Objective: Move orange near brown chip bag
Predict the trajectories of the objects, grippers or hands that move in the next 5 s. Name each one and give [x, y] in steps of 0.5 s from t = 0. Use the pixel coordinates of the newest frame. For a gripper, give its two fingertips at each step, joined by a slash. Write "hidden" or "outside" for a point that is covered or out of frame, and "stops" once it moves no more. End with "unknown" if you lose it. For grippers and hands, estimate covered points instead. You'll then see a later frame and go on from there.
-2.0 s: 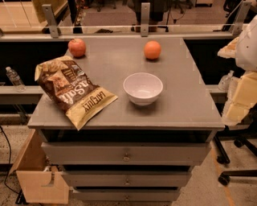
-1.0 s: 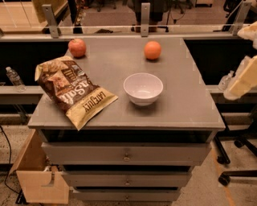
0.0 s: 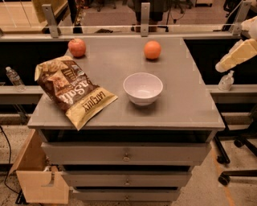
robot gripper: [218, 68]/[242, 26] [207, 62]/[232, 23] [193, 59]/[217, 24] [179, 58]/[201, 26] [164, 56]/[185, 28] [158, 58]/[178, 30] [156, 56]/[176, 30] [153, 57]/[172, 32] [149, 60]/[167, 35] [148, 61]/[165, 37] [149, 60]/[159, 42]

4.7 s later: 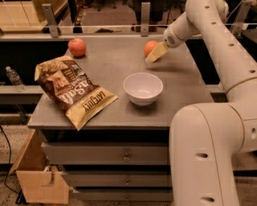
orange: [153, 50] [152, 50] [156, 50] [163, 50] [169, 51] [166, 52] [163, 53] [145, 53] [130, 57] [117, 59] [108, 58]
robot gripper: [148, 61]/[164, 38] [149, 59]/[156, 44] [154, 59]/[158, 46] [160, 59]/[164, 46] [167, 60]/[170, 46] [164, 61]/[167, 47] [161, 62]/[163, 48] [147, 63]/[146, 47] [134, 67]/[129, 51] [123, 69]/[116, 54] [116, 67]/[107, 53]

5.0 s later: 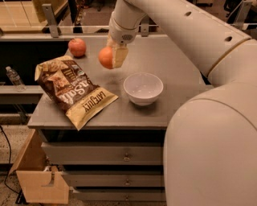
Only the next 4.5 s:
orange: [108, 58] [105, 62] [102, 67] [101, 71] [101, 72] [100, 72] [98, 72] [96, 72] stops
robot gripper: [116, 67]/[107, 53] [113, 71]/[103, 57] [111, 75]/[101, 62] [110, 78]/[99, 65] [110, 79]/[99, 66] [109, 80]/[99, 67] [113, 82]/[95, 58] [117, 84]/[91, 50] [122, 83]/[98, 48] [127, 82]/[104, 47]

